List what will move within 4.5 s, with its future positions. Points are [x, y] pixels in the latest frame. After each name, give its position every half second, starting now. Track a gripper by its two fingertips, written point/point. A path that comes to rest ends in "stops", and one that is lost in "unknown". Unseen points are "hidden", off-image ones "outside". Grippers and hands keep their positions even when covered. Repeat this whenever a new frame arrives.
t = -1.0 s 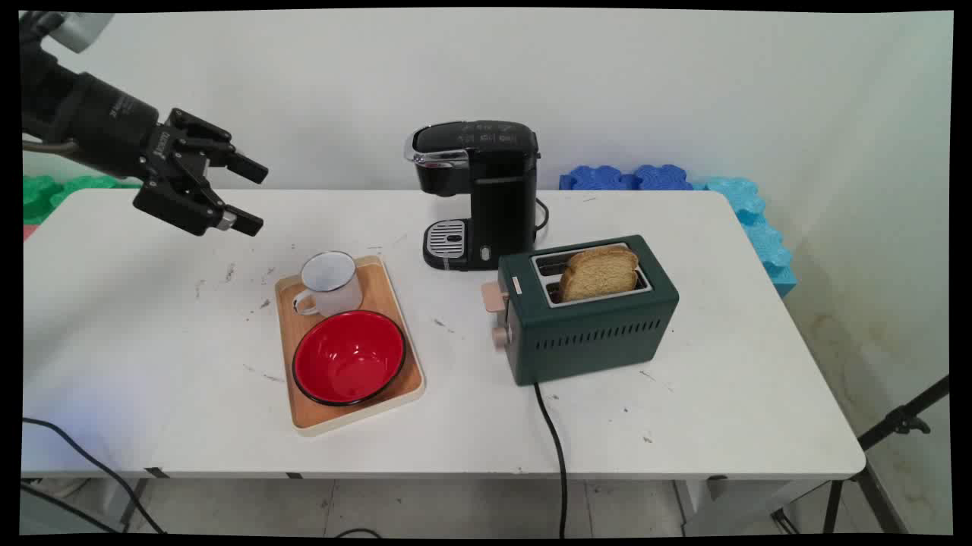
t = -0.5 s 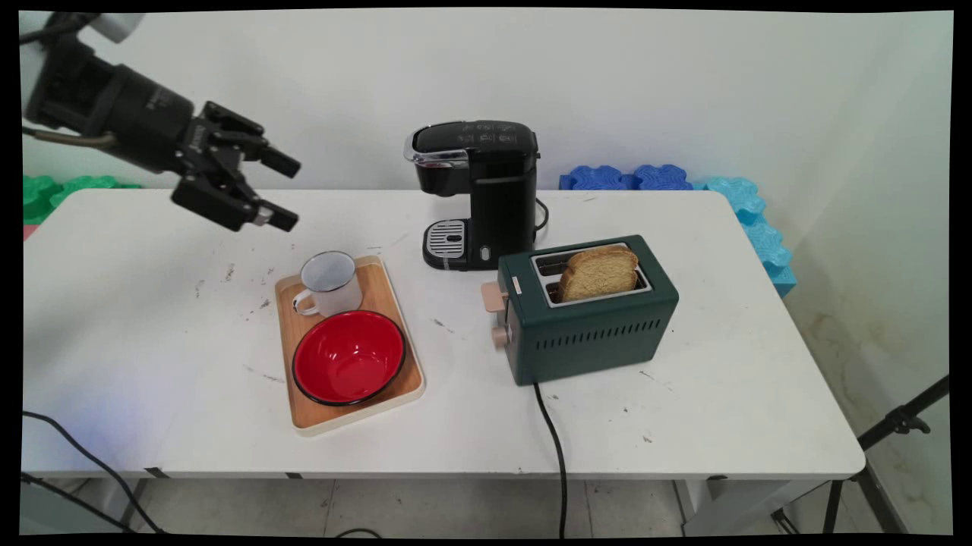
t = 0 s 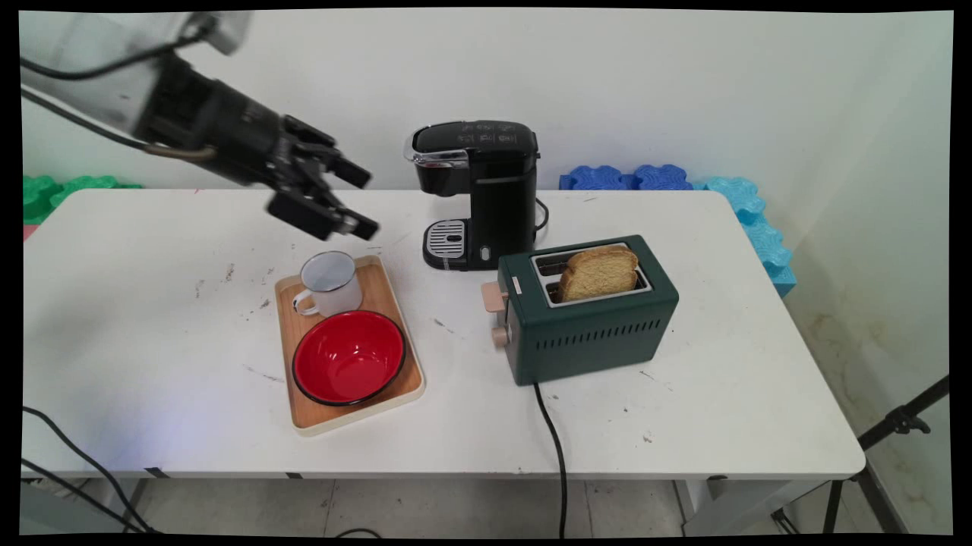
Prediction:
pink toaster lever: [492, 297] [492, 297] [492, 297] [492, 297] [492, 297] [494, 301] [494, 306] [494, 310] stops
black robot gripper: [366, 181]/[374, 232] [419, 203]/[434, 250] [460, 239]/[469, 271] [484, 271]/[480, 277] [492, 285]/[488, 291] [495, 293]/[491, 299] [497, 299]/[492, 305] [497, 302]/[493, 308] stops

